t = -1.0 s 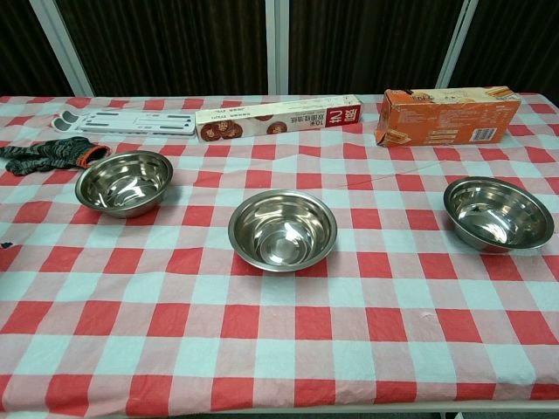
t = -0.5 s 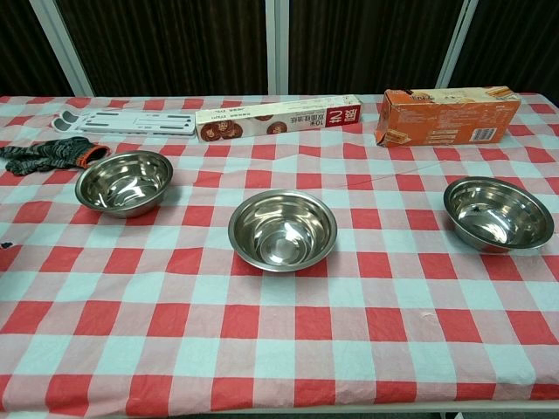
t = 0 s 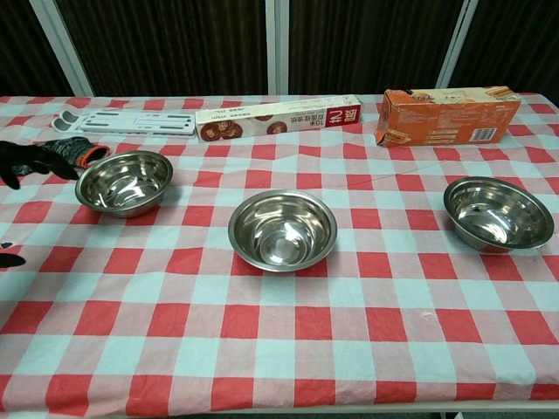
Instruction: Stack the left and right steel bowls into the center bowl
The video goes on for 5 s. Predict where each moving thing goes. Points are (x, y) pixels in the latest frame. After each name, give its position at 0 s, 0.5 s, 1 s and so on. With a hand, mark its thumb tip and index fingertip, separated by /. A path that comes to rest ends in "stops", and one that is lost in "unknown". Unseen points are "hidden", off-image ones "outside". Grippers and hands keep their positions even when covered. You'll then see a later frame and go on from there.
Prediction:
steel bowl: (124, 183) (124, 183) (124, 183) (123, 184) (121, 178) (116, 165) (92, 142) (53, 127) (31, 120) (28, 121) (34, 129)
steel bowl: (498, 215) (498, 215) (498, 215) (498, 215) (498, 215) (498, 215) (498, 215) (499, 215) (501, 214) (506, 208) (513, 171)
left robot hand: (24, 261)/(77, 177) (74, 250)/(121, 180) (105, 235)/(138, 187) (120, 225)/(134, 199) (128, 214)/(128, 201) (121, 204)/(111, 190) (98, 189)/(78, 170) (61, 175)/(31, 156) (40, 169)/(5, 151) (37, 170)/(2, 152) (41, 177)/(6, 159)
right robot hand: outside outside outside outside outside outside (552, 226)/(539, 164) (529, 251)/(502, 201) (507, 254)/(489, 226) (500, 246)/(499, 231) (505, 213)/(508, 200)

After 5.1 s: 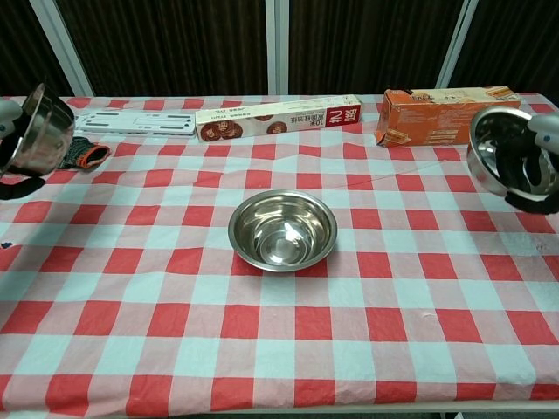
steel bowl: (37, 133) (114, 173) (200, 176) (244, 192) (280, 209) (288, 228) stops
steel bowl: (514, 155) (533, 33) hidden hidden hidden hidden (484, 79) (358, 166) (309, 196) (290, 220) (287, 225)
left robot hand: (44, 181)/(8, 162) (113, 225)/(100, 196) (191, 228)/(186, 199) (230, 239)/(227, 215) (259, 251)/(267, 221) (187, 251)/(239, 196) (31, 189)/(67, 127) outside outside outside outside
right robot hand: (507, 197)/(510, 184) (526, 67)/(540, 47) outside outside outside outside (476, 119)/(491, 102) (355, 215)/(364, 204) (324, 239)/(316, 213) (338, 253)/(290, 193) outside

